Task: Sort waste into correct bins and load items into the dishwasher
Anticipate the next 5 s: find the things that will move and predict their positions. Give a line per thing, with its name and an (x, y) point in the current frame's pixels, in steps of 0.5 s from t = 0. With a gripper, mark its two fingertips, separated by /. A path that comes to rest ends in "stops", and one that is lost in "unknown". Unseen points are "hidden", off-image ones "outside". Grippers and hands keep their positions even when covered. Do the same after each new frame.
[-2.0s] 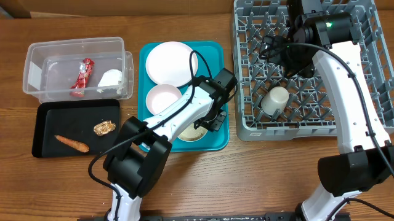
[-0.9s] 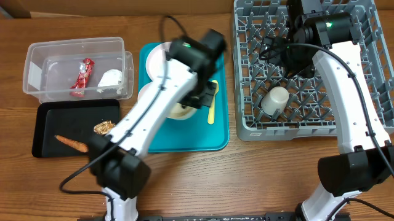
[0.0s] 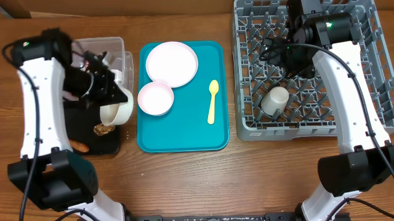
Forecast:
white bowl: (117, 107) (106, 112) (91, 108) (83, 105) (78, 103) (72, 102) (70, 105) (79, 99) (134, 58) (184, 97) (187, 116)
white rice: (110, 114) (99, 123) (85, 128) (81, 130) stops
robot's left gripper: (126, 100)/(126, 100) (105, 106)/(105, 106) (85, 107)/(85, 107) (79, 100)/(79, 100) (72, 98)/(72, 98) (64, 99)/(64, 99) (64, 100)/(64, 100) (76, 93)/(76, 93) (154, 63)/(154, 63) (203, 105)/(204, 105) (200, 121)/(200, 121)

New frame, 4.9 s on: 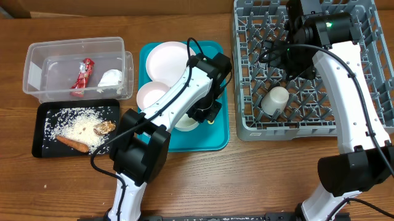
white bowl: (187, 115) (190, 118) (190, 121) (191, 120) (191, 120) (191, 120) (191, 120) (186, 120) (179, 122) stops
yellow spoon: (212, 102) (212, 102) (212, 102) (212, 102) (212, 102) (212, 102) (212, 102) (210, 102) (207, 102) (224, 92) (242, 82)
robot's left gripper: (200, 121)/(200, 121) (198, 122)/(204, 125) (201, 102)/(213, 107) (185, 60)/(212, 67) (187, 57)/(211, 61) (138, 40)/(165, 34) (127, 42)/(156, 36) (100, 45)/(129, 34) (98, 49)/(132, 36) (98, 48)/(132, 35) (93, 45)/(128, 33)
robot's right gripper: (262, 67)/(295, 73) (262, 67)/(295, 72) (262, 67)/(295, 73) (260, 65)/(293, 71) (254, 62)/(286, 68) (213, 69)/(240, 70) (207, 87)/(225, 89) (208, 96)/(219, 98) (210, 98)/(211, 98) (221, 89)/(221, 89) (250, 62)/(251, 62)

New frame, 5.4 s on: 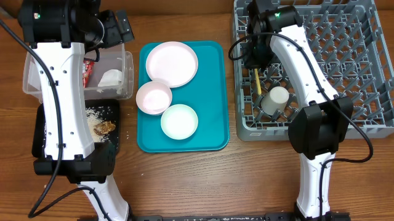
white bowl: (179, 122) (179, 122) (179, 122) (184, 118) (189, 115) (193, 112) (224, 76) hidden hidden (278, 10) (277, 11)
yellow spoon: (256, 74) (244, 85) (244, 83) hidden hidden hidden (244, 83) stops
robot's left gripper: (93, 45)/(128, 32) (93, 44)/(128, 31) (65, 36)/(102, 19) (43, 39)/(80, 18) stops
robot's right gripper: (256, 66)/(257, 66) (248, 67)/(261, 65) (231, 71)/(244, 69) (189, 111)/(199, 108) (196, 118)/(197, 118) (214, 111)/(215, 111) (285, 42)/(286, 42) (324, 2)/(325, 2) (295, 14)/(295, 14) (293, 11)/(293, 11) (295, 17)/(295, 17)

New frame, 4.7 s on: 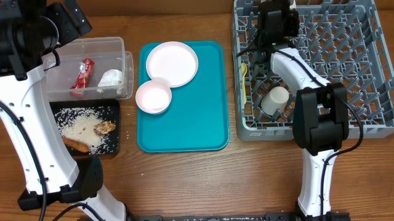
white bowl: (278, 10) (276, 12) (262, 20) (259, 26) (260, 32) (260, 32) (260, 32) (260, 32) hidden (260, 32) (260, 32)
pink bowl: (154, 98) (154, 98) (154, 98) (154, 98) (154, 98) (154, 98) (157, 100) (192, 80) (267, 25) (307, 35) (295, 47)
robot's right gripper: (295, 12)/(295, 12) (291, 19)/(292, 19) (265, 28)/(284, 24) (257, 34)/(279, 28) (203, 62)/(218, 59) (174, 95)/(185, 94) (173, 104)/(176, 104) (194, 96)/(194, 96) (293, 38)/(293, 38) (319, 41)/(319, 41) (308, 49)/(308, 49)

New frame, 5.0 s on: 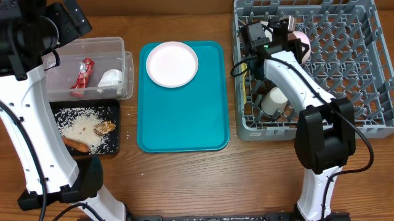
pink bowl: (295, 47) (287, 52) (276, 62) (269, 72) stops
pink plate: (172, 64) (172, 64) (172, 64) (172, 64) (172, 64) (172, 64) (173, 66) (177, 82) (197, 74) (223, 46) (305, 21)
robot's right gripper: (308, 49)/(308, 49) (298, 52)/(298, 52) (278, 59)/(287, 55) (256, 62)/(279, 52) (194, 53)/(216, 47) (189, 71)/(201, 72) (194, 79)/(199, 80) (203, 92)/(204, 92) (220, 78)/(220, 78) (258, 41)/(258, 41) (342, 17)/(342, 17)

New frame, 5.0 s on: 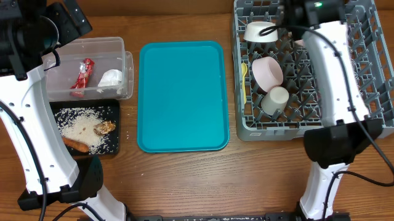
pink plate: (305, 21) (306, 20) (302, 39) stops
robot's right gripper: (342, 17)/(342, 17) (342, 19)/(342, 19) (326, 38)/(329, 37) (304, 43)/(335, 40) (297, 70)/(343, 70) (303, 95)/(349, 94) (331, 75)/(376, 84) (308, 108)/(342, 114) (296, 124)/(328, 129) stops

